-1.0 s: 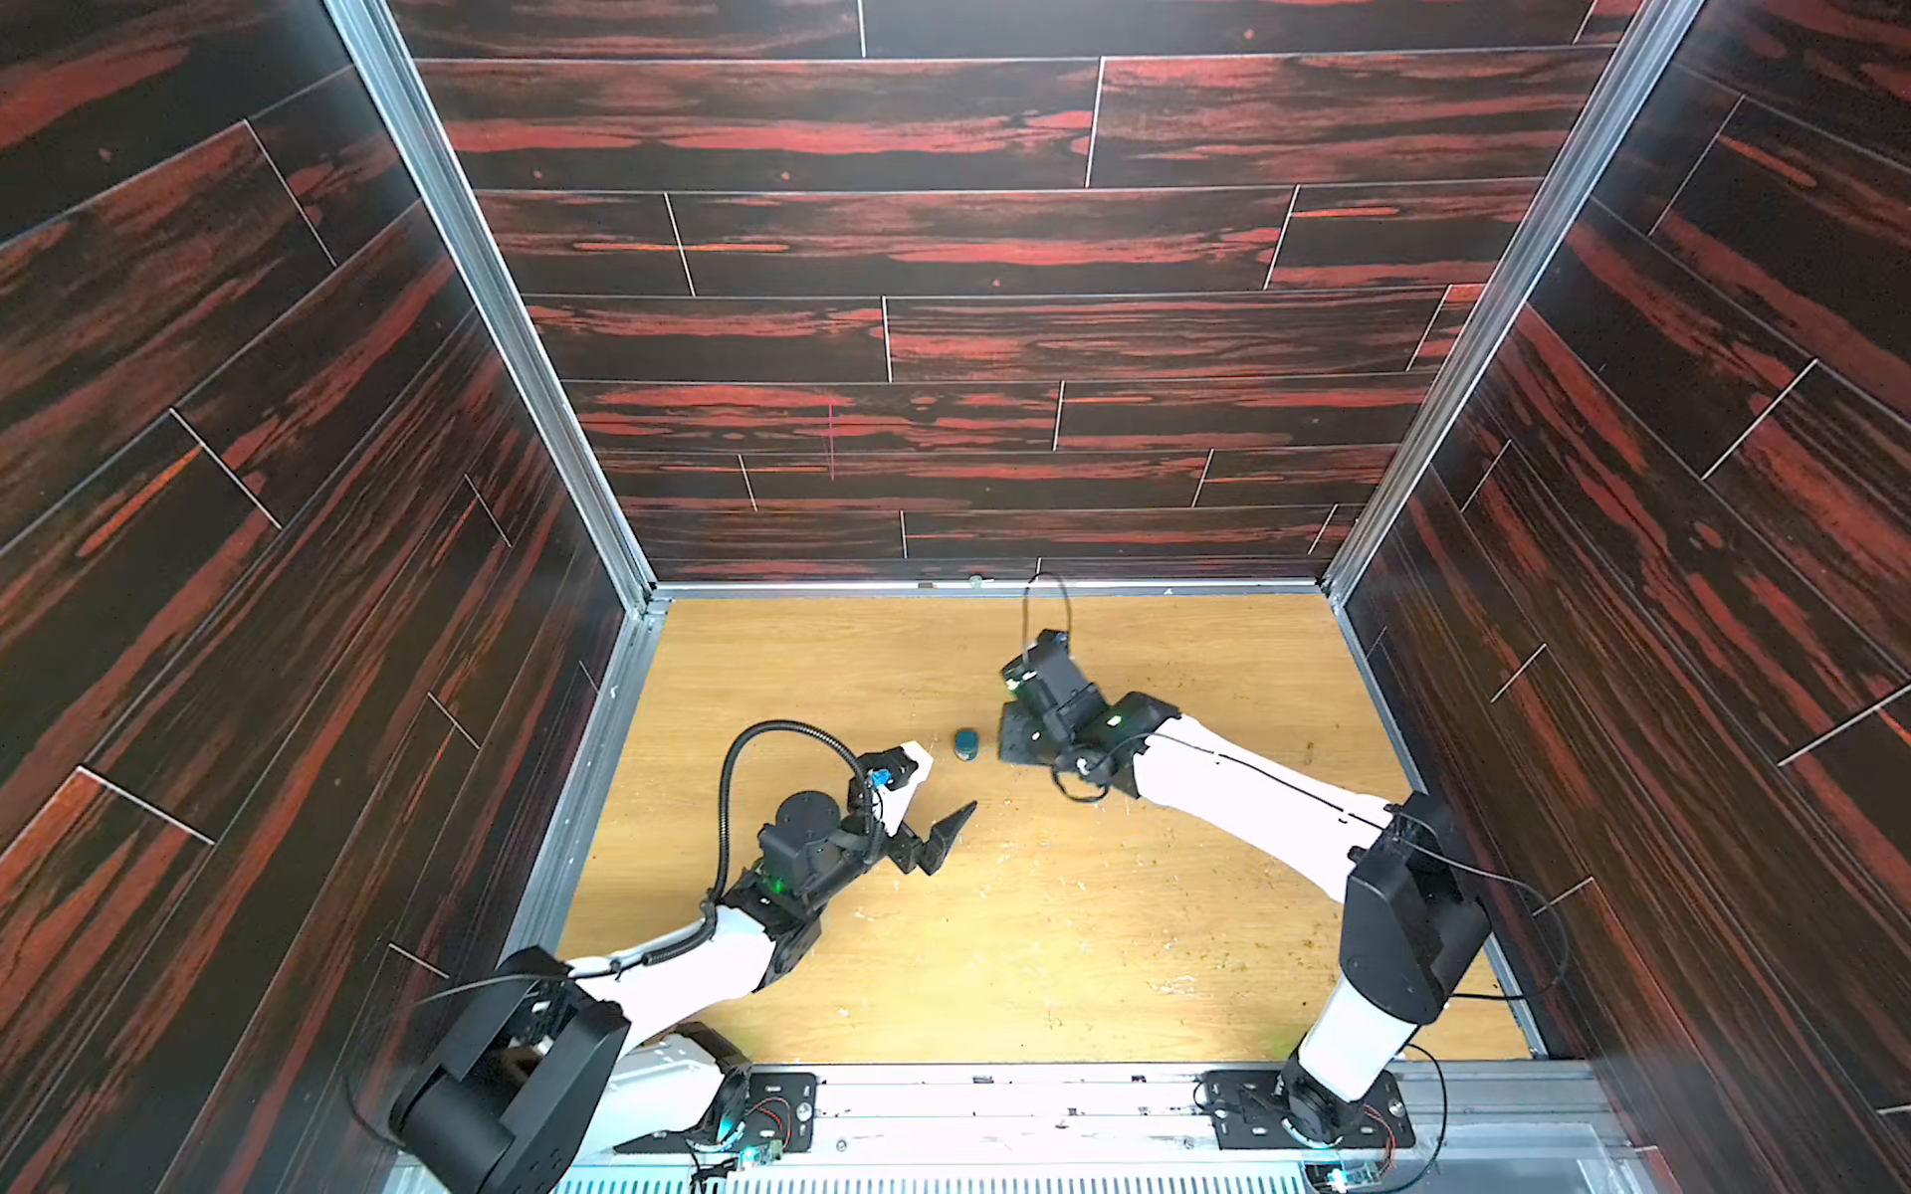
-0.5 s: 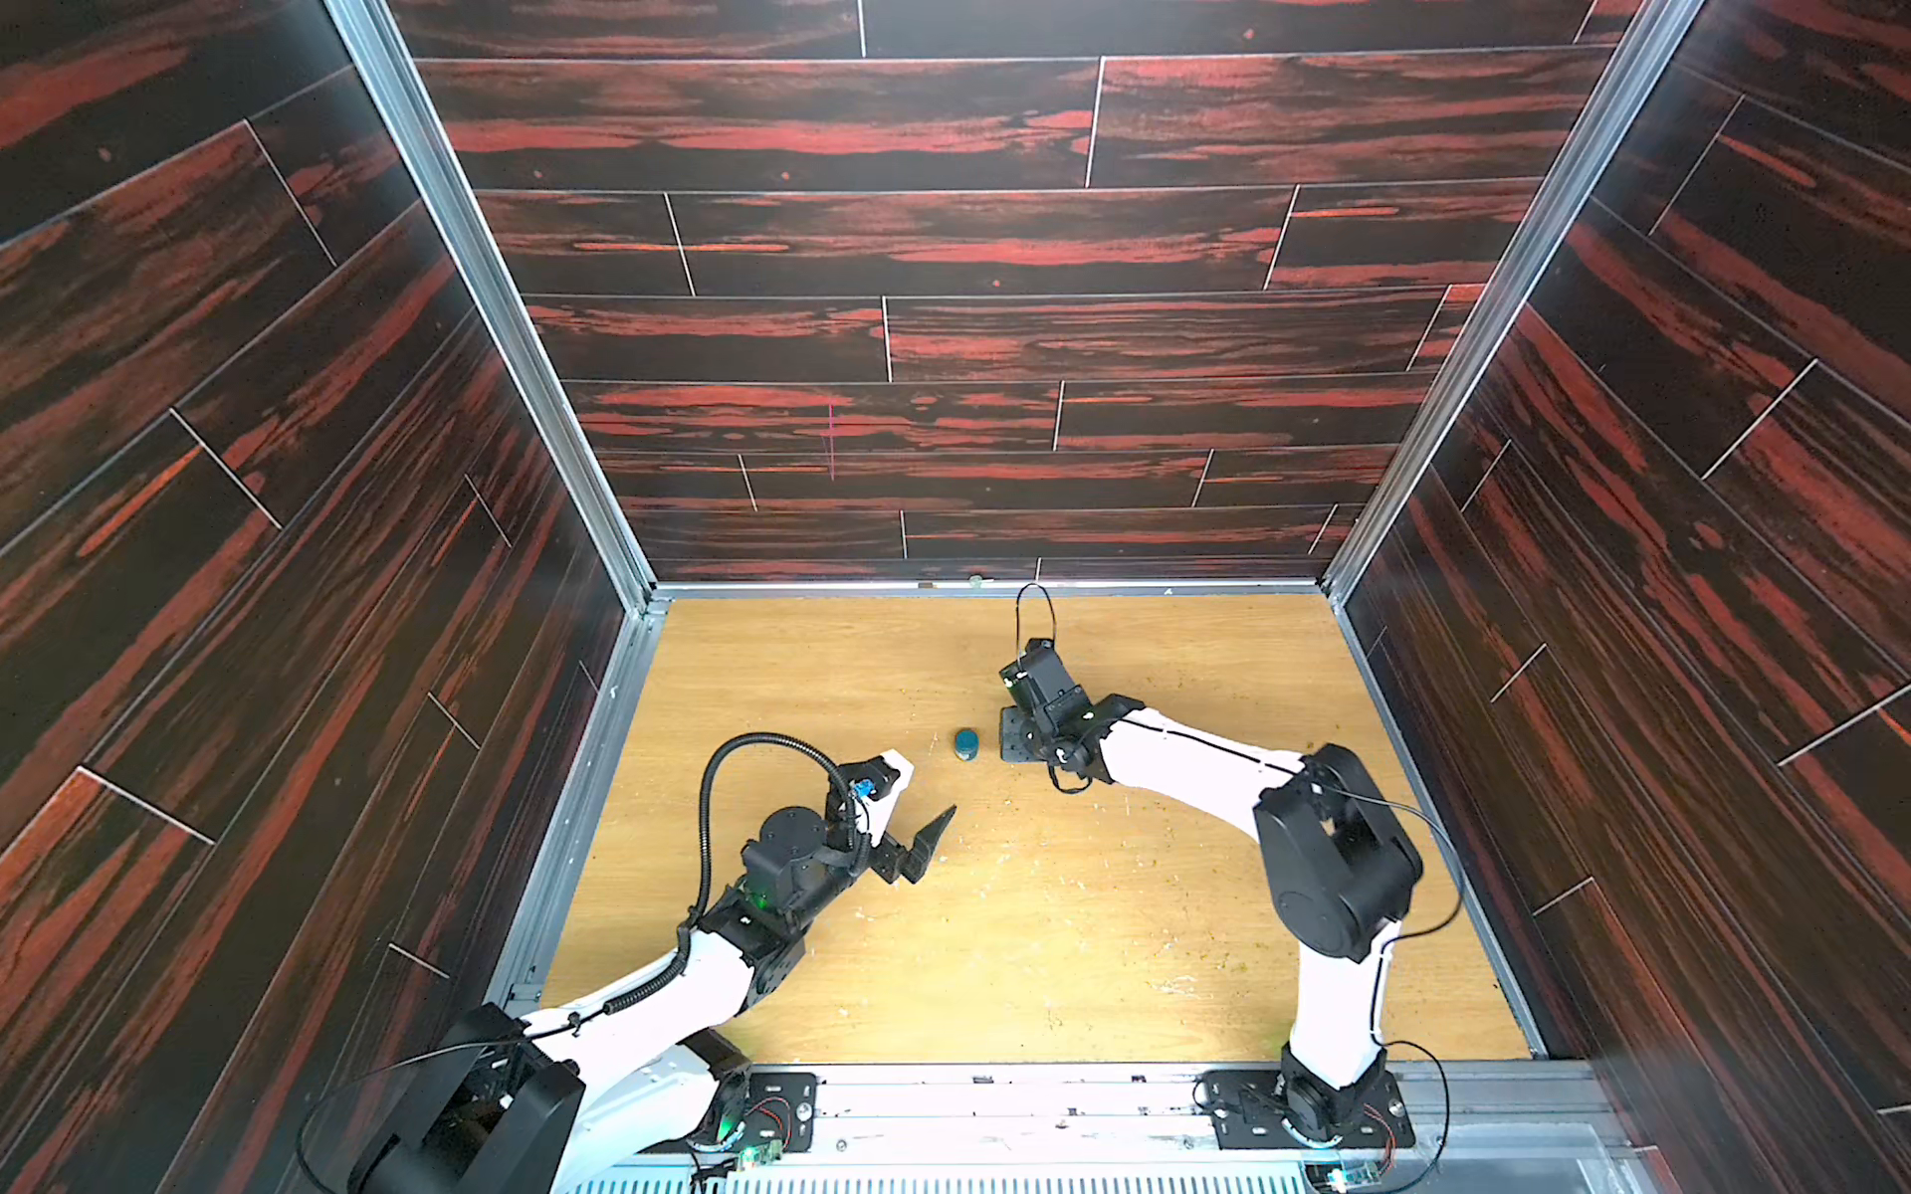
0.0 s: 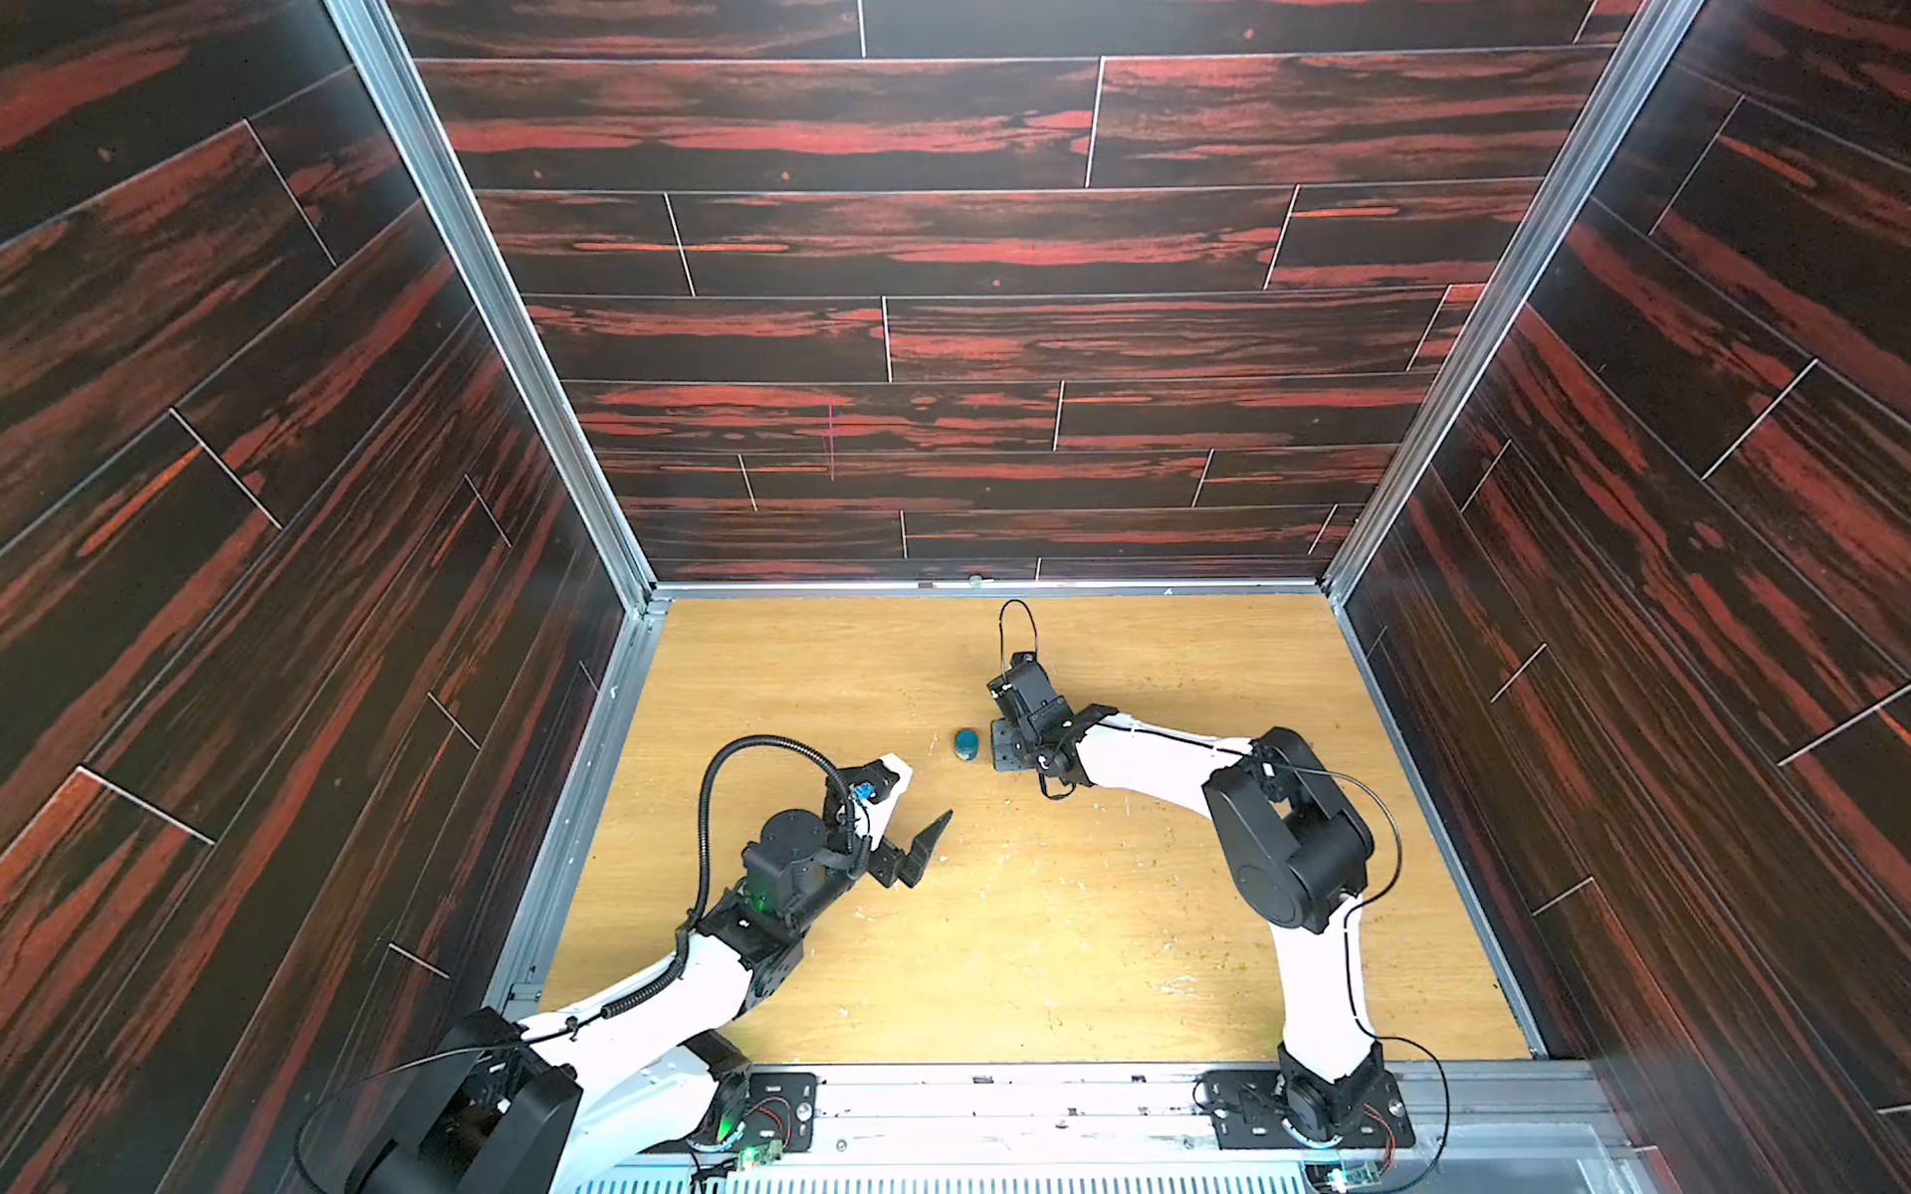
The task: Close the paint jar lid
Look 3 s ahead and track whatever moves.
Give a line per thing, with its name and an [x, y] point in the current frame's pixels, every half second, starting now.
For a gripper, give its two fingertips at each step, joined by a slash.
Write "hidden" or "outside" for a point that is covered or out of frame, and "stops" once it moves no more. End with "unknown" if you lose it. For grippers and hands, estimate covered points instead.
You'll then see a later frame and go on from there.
robot's left gripper: [891, 766]/[949, 814] [890, 765]/[948, 813] [857, 752]/[923, 789] [759, 734]/[835, 742] [707, 760]/[785, 754] [701, 773]/[775, 763] [702, 752]/[776, 741]
robot's right gripper: [1007, 738]/[1028, 736] [999, 737]/[1035, 735] [1005, 688]/[1068, 685] [1177, 709]/[1249, 717] [1207, 766]/[1278, 766] [1230, 741]/[1300, 741] [1221, 736]/[1291, 735]

